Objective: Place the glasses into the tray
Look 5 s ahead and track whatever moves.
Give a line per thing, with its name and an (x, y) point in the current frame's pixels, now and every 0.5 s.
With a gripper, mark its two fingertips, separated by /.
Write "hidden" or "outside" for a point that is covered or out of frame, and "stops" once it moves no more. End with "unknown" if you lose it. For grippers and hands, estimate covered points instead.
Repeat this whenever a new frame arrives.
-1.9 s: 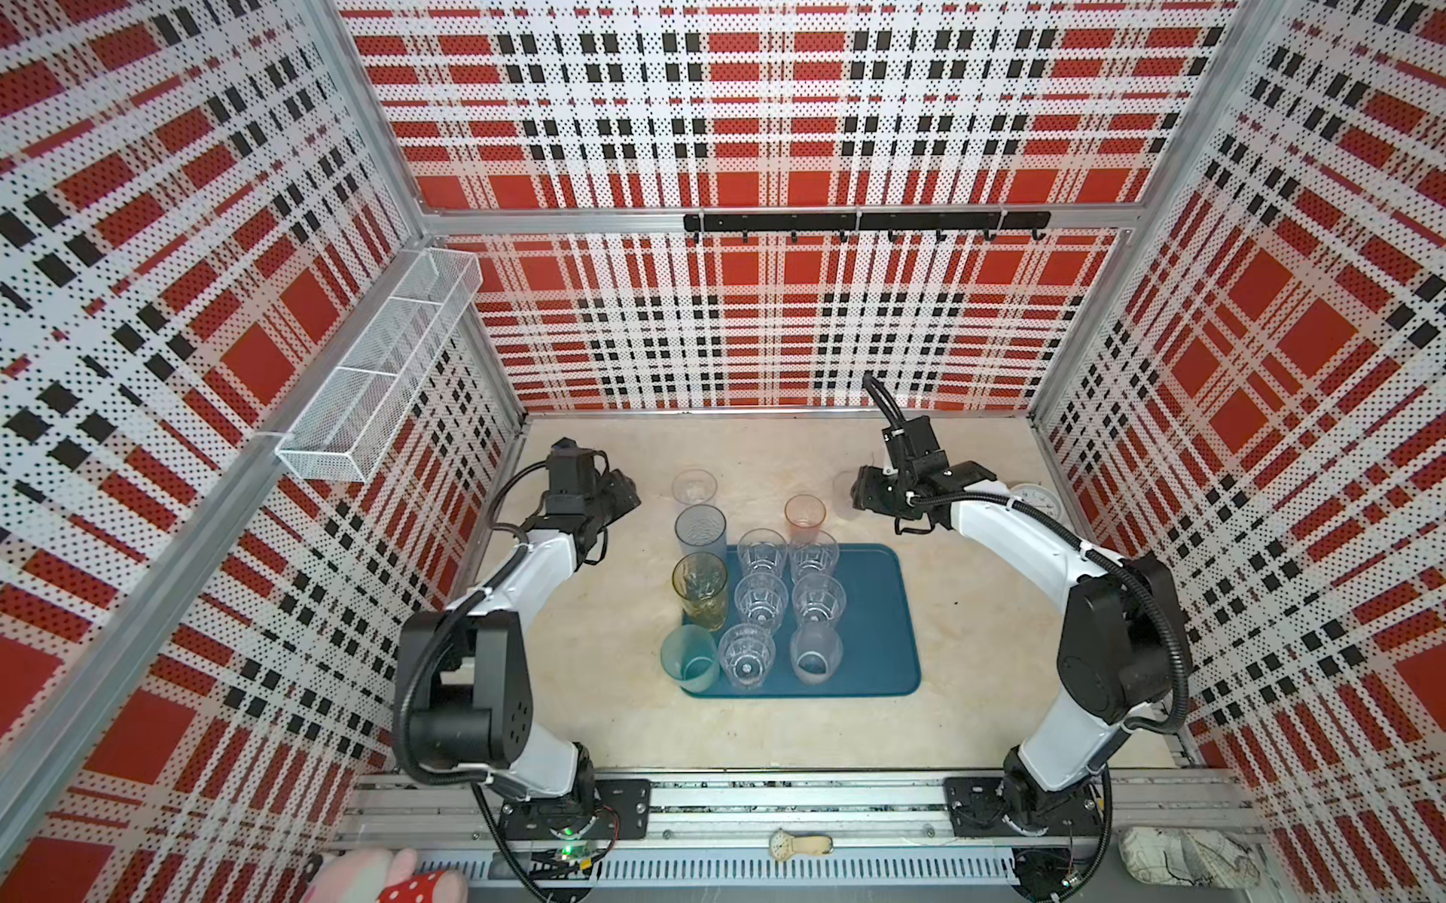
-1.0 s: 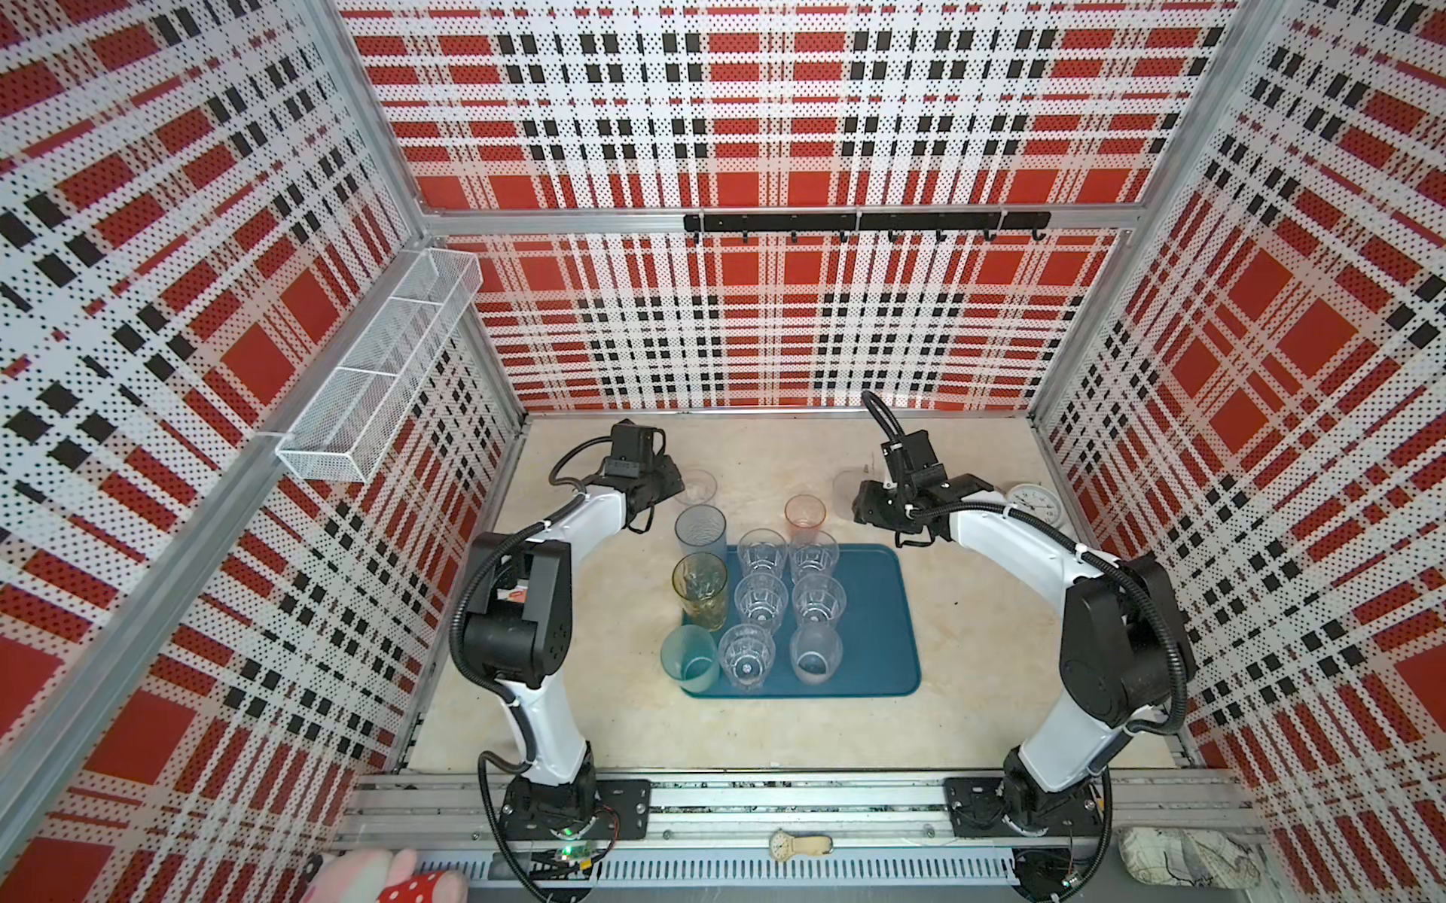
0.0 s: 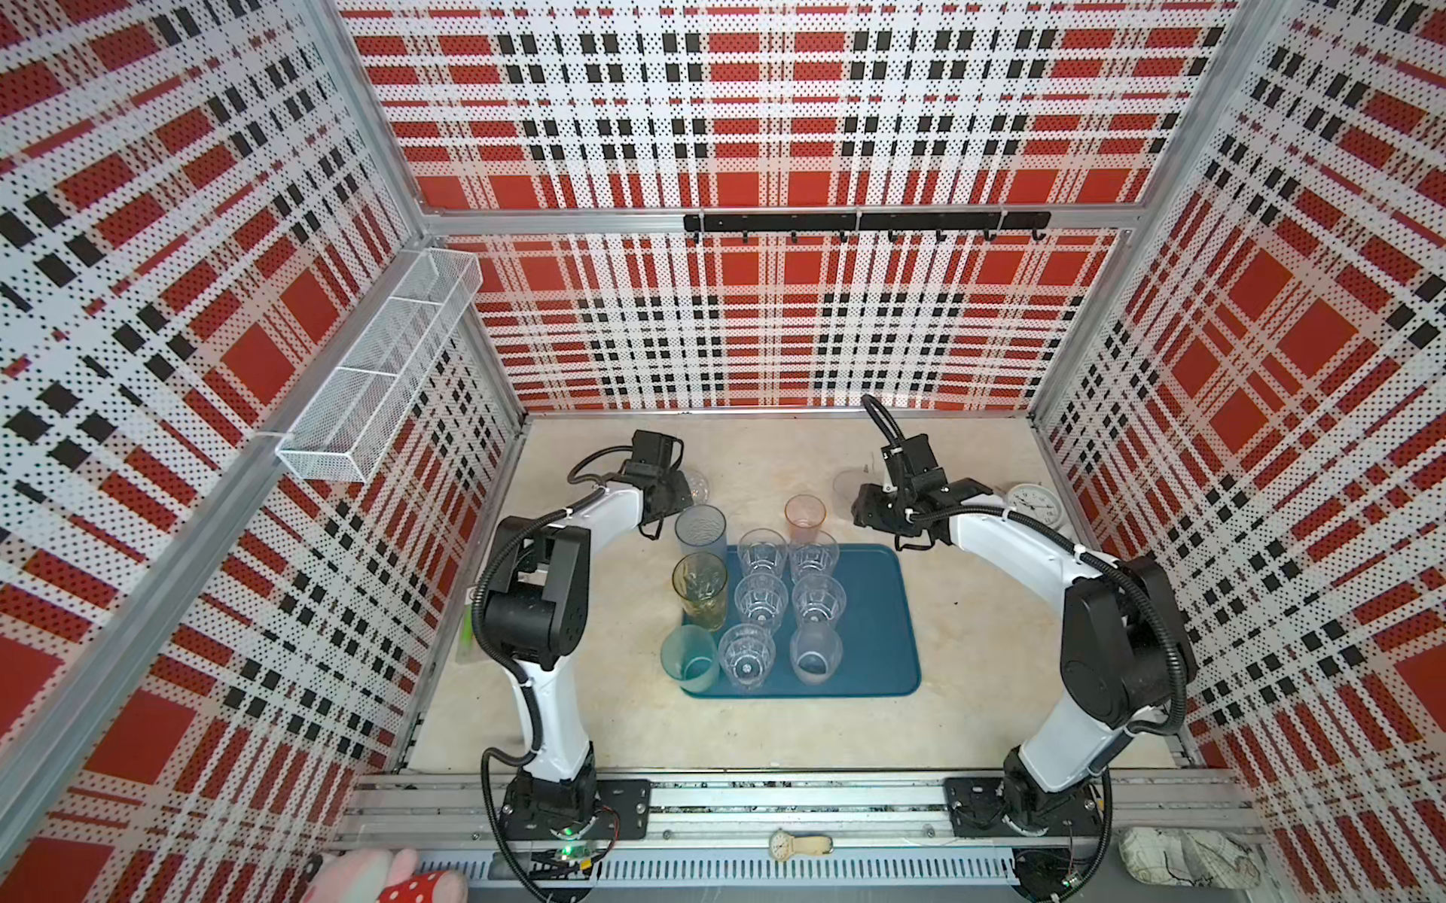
clear faceted glass: (689, 490) (715, 432) (915, 479) (895, 540) (874, 558) stops
robot's left gripper: (673, 499)/(677, 497) (676, 404)/(680, 403) (890, 469)/(895, 470) (875, 530)/(879, 532) (854, 548)/(858, 550) (852, 544)/(861, 548) (855, 538)/(865, 544) (769, 447)/(795, 451) (643, 439)/(680, 430) (646, 444)/(682, 435) (655, 448)/(691, 439)
robot's right gripper: (854, 508)/(882, 515) (864, 493)/(892, 500) (956, 485)/(984, 500) (955, 503)/(983, 518) (937, 538)/(966, 551) (931, 540)/(960, 552) (916, 539)/(944, 550) (887, 490)/(916, 501) (861, 484)/(888, 491) (857, 494)/(869, 496) (871, 482)/(875, 483)

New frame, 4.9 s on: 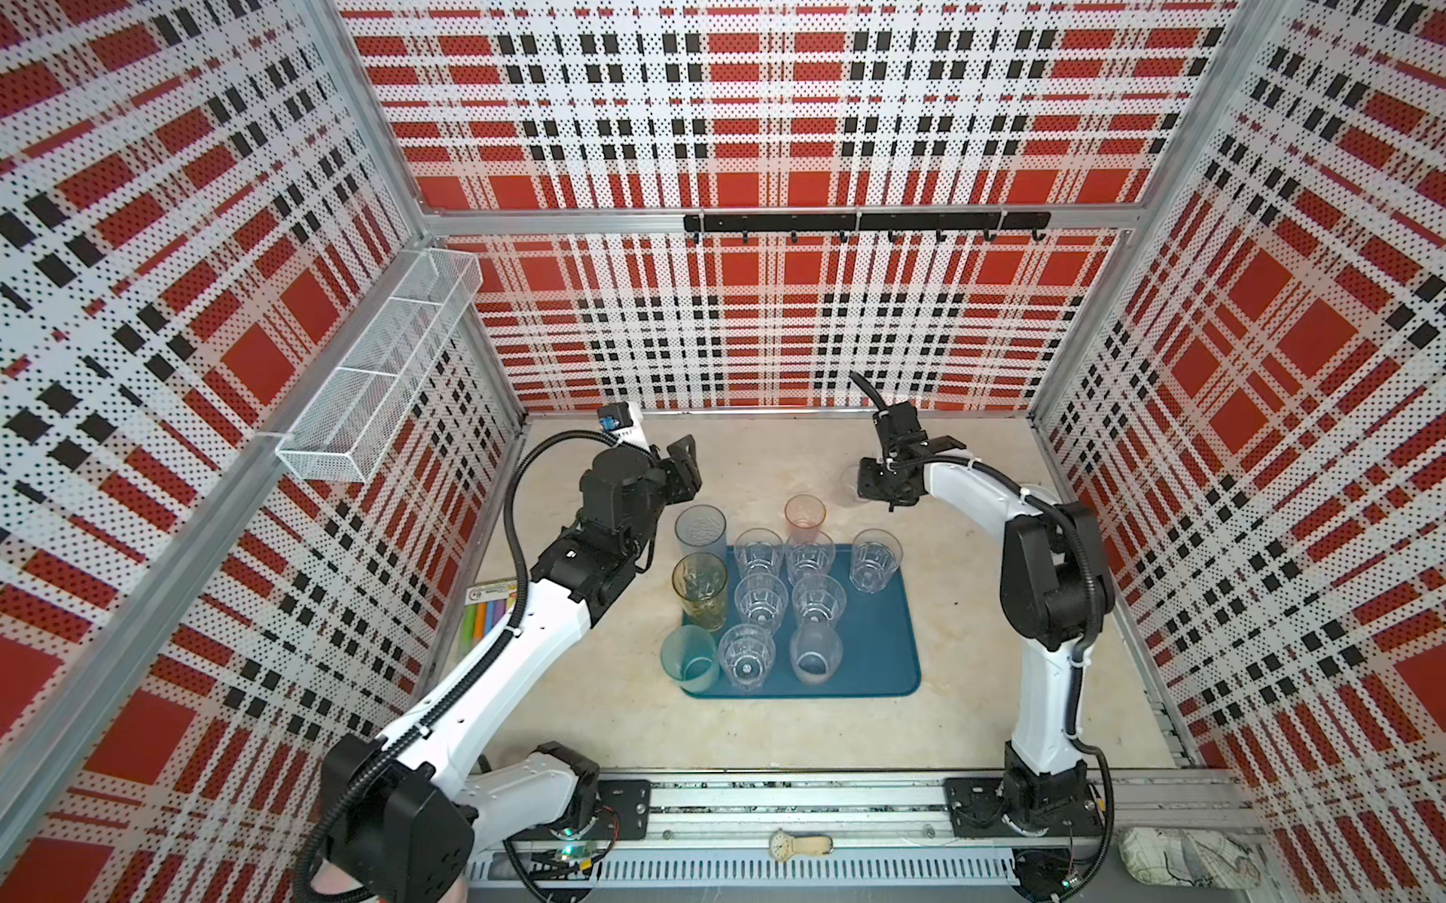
frosted glass: (854, 485) (890, 472) (887, 537) (883, 600) stops
pink glass: (804, 517) (804, 517) (804, 517) (804, 517) (804, 517) (804, 517) (804, 517) (805, 516) (806, 496) (850, 481) (883, 578)
robot's left gripper: (655, 448)/(691, 439) (668, 458)/(706, 450) (637, 458)/(684, 445) (660, 469)/(704, 458) (668, 471)/(712, 461) (680, 476)/(727, 470) (752, 500)/(799, 511) (774, 513)/(818, 528) (774, 510)/(817, 526) (761, 486)/(809, 500) (742, 509)/(798, 526)
robot's right gripper: (868, 488)/(873, 488) (912, 477)/(916, 477) (927, 599)/(933, 600) (899, 606)/(906, 606) (889, 603)/(904, 603) (867, 505)/(892, 506) (820, 503)/(845, 504) (814, 517)/(829, 518) (818, 500)/(823, 500) (859, 465)/(864, 465) (910, 583)/(914, 583)

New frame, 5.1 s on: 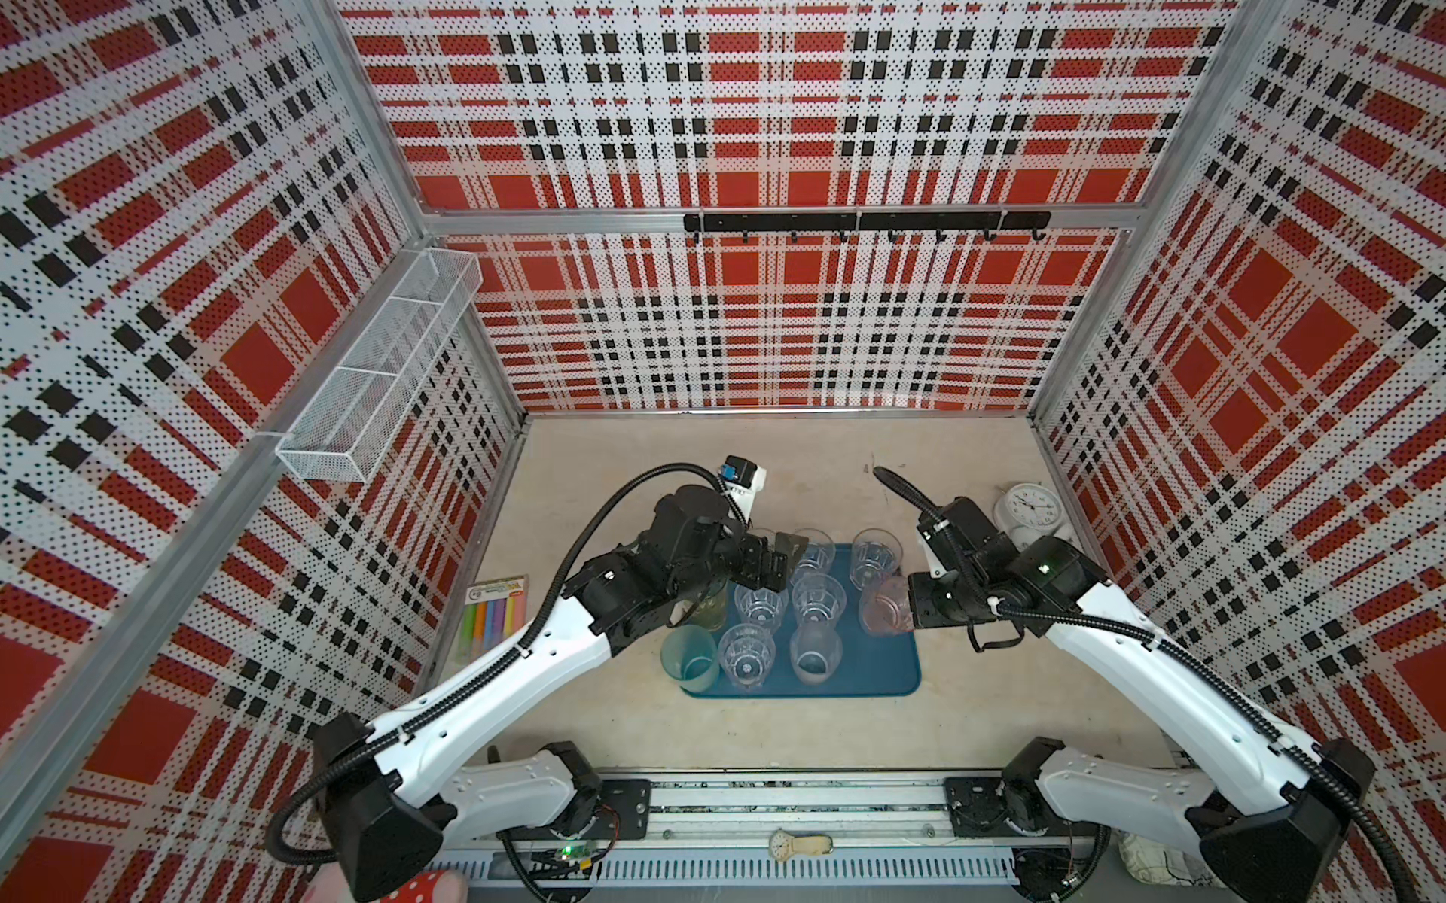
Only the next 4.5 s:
pink glass: (888, 603) (888, 663) stops
robot's left gripper: (752, 525)/(807, 545) (789, 591)/(838, 622) (786, 602)/(834, 634) (786, 601)/(834, 634) (772, 570)/(822, 601) (620, 472)/(679, 465) (540, 532)/(597, 507) (522, 551)/(577, 521) (519, 555)/(575, 527) (525, 558)/(581, 533)
robot's right gripper: (915, 605)/(920, 604) (915, 670)/(919, 670) (901, 663)/(906, 662) (895, 660)/(910, 658) (897, 597)/(927, 597) (976, 519)/(1012, 534) (1000, 531)/(1047, 544) (989, 526)/(1033, 538) (966, 535)/(1011, 542) (958, 520)/(1015, 529)

